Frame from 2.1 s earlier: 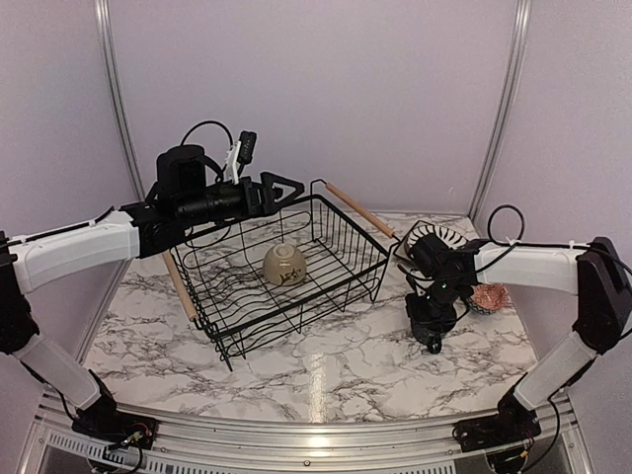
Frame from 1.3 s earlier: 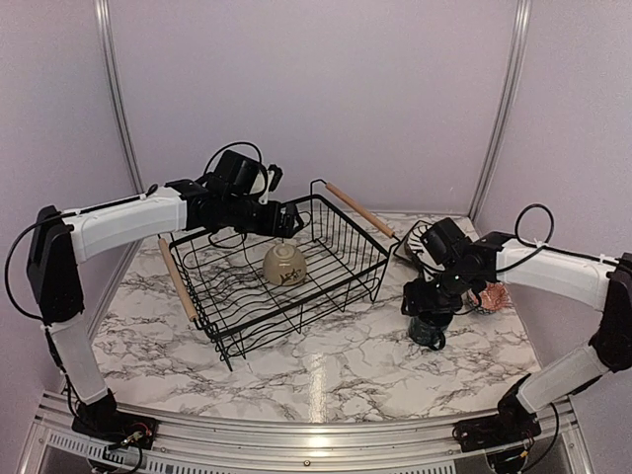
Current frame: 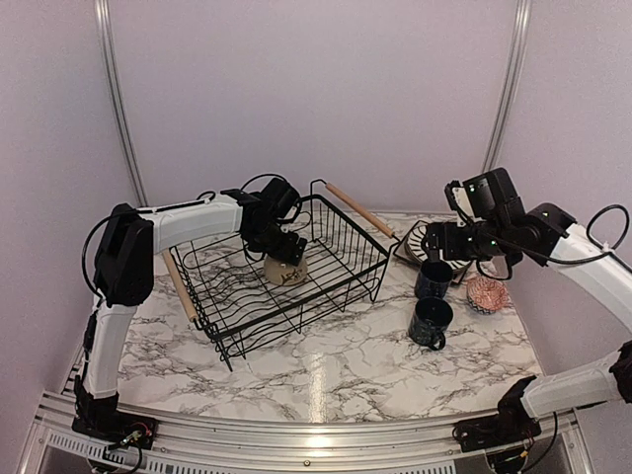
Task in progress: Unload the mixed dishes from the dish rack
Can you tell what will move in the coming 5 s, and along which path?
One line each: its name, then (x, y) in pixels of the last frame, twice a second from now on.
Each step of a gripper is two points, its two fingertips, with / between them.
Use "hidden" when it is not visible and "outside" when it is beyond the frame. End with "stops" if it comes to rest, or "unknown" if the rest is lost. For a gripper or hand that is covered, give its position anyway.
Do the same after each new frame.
beige ceramic bowl: (284, 265) (287, 268) (285, 268) (285, 268) (285, 268) (285, 268) (271, 274) (253, 284) (240, 293) stops
robot's left gripper: (268, 251)/(298, 260) (271, 256)/(298, 264) (267, 258)/(298, 264) (218, 232)/(256, 236) (183, 204)/(222, 207) (171, 204)/(210, 207) (173, 206)/(212, 208) (178, 213)/(218, 213) (213, 215)/(252, 212) (214, 244)/(241, 244) (217, 269)/(242, 272)
robot's right gripper: (422, 244)/(459, 243) (412, 206)/(449, 207) (353, 179)/(389, 177) (298, 184)/(330, 183) (276, 227)/(305, 226) (274, 247)/(300, 247) (266, 254)/(287, 255) (249, 267)/(268, 268) (256, 258)/(279, 257) (271, 242)/(292, 245) (256, 261)/(278, 263)

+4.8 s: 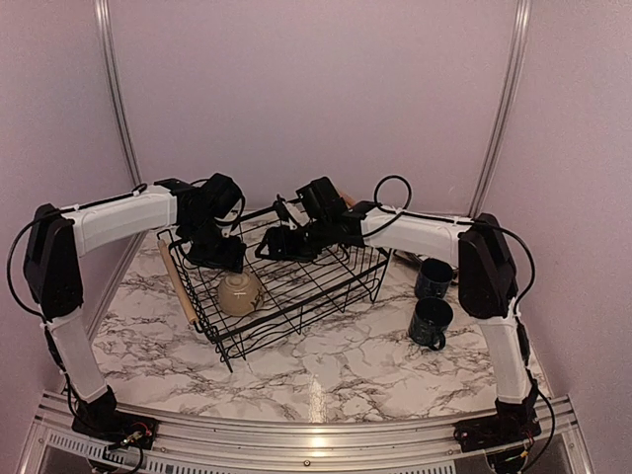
beige ceramic bowl: (240, 293) (242, 294) (260, 290) (252, 293) (252, 293) (261, 288) (271, 284) (281, 280) stops
robot's left gripper: (215, 267)/(240, 271) (224, 282)/(247, 284) (245, 274)/(264, 272) (249, 265)/(273, 261) (223, 256)/(246, 253) (221, 260)/(242, 258) (230, 279)/(256, 273) (242, 286)/(267, 260) (254, 269)/(277, 246) (263, 279)/(290, 256) (251, 280)/(278, 257)
robot's right gripper: (257, 255)/(279, 257) (257, 262)/(280, 264) (264, 260)/(287, 262) (275, 256)/(300, 257) (257, 268)/(282, 265) (265, 272)/(288, 268) (287, 262)/(311, 258) (284, 264)/(307, 261) (292, 263)/(310, 264) (299, 258)/(306, 259) (294, 260)/(300, 262)

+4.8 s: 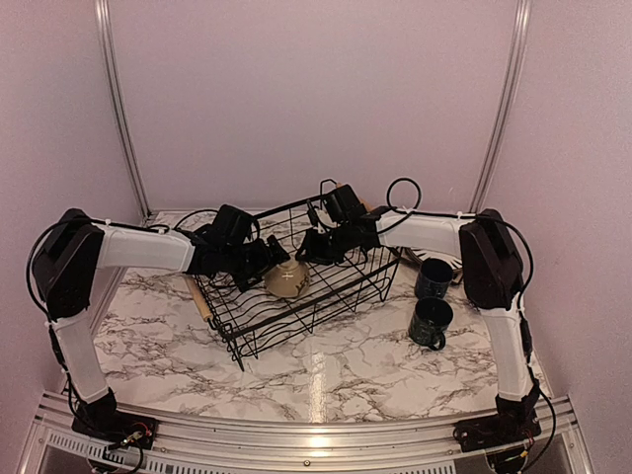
beige ceramic bowl: (286, 277) (279, 280) (275, 280) (277, 281) (278, 281) (278, 280) (279, 275) (278, 268) (271, 263) (263, 265) (264, 269)
black wire dish rack: (290, 274) (290, 274) (290, 274) (290, 274) (290, 274) (288, 274) (281, 277) (277, 278) (275, 278) (273, 278) (277, 280)
robot's left gripper: (260, 279)/(288, 257) (247, 284)/(274, 260) (252, 286)/(277, 261) (250, 288)/(275, 261) (253, 295)/(278, 267) (257, 293)/(280, 264) (260, 286)/(275, 258) (265, 270)/(275, 249) (283, 253)/(288, 238) (266, 259)/(288, 241) (228, 249)/(261, 238)
robot's right gripper: (297, 259)/(303, 260) (289, 262)/(296, 264) (288, 263)/(294, 266) (288, 263)/(294, 265) (289, 262)/(295, 265) (289, 262)/(295, 265) (291, 258)/(298, 261) (296, 252)/(302, 255) (295, 264)/(301, 267) (295, 264)/(308, 268) (277, 239)/(299, 242)

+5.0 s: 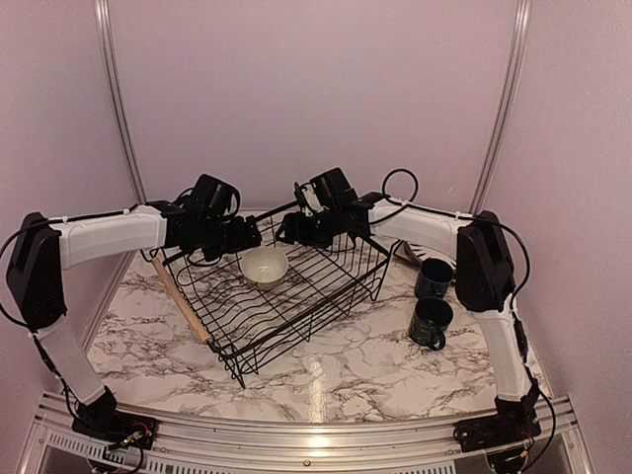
beige ceramic bowl: (264, 269) (265, 271) (269, 268) (290, 250) (348, 201) (466, 226) (490, 265) (488, 278) (488, 285) stops
black wire dish rack: (278, 280) (280, 284) (283, 288) stops
robot's left gripper: (228, 249)/(261, 238) (226, 236)/(260, 226) (204, 184)/(239, 175) (184, 191)/(220, 181) (175, 175)/(211, 162) (186, 176)/(221, 165) (187, 175)/(221, 163) (186, 175)/(221, 163) (186, 175)/(221, 163) (179, 168)/(214, 155) (122, 133)/(157, 116)
robot's right gripper: (277, 239)/(299, 242) (280, 266)/(294, 265) (286, 259)/(289, 259) (289, 254)/(292, 254) (347, 187)/(350, 188) (494, 219)/(496, 220) (505, 280)/(507, 282) (505, 282)/(507, 284) (504, 290)/(507, 292) (505, 275)/(519, 285) (510, 170)/(539, 184)

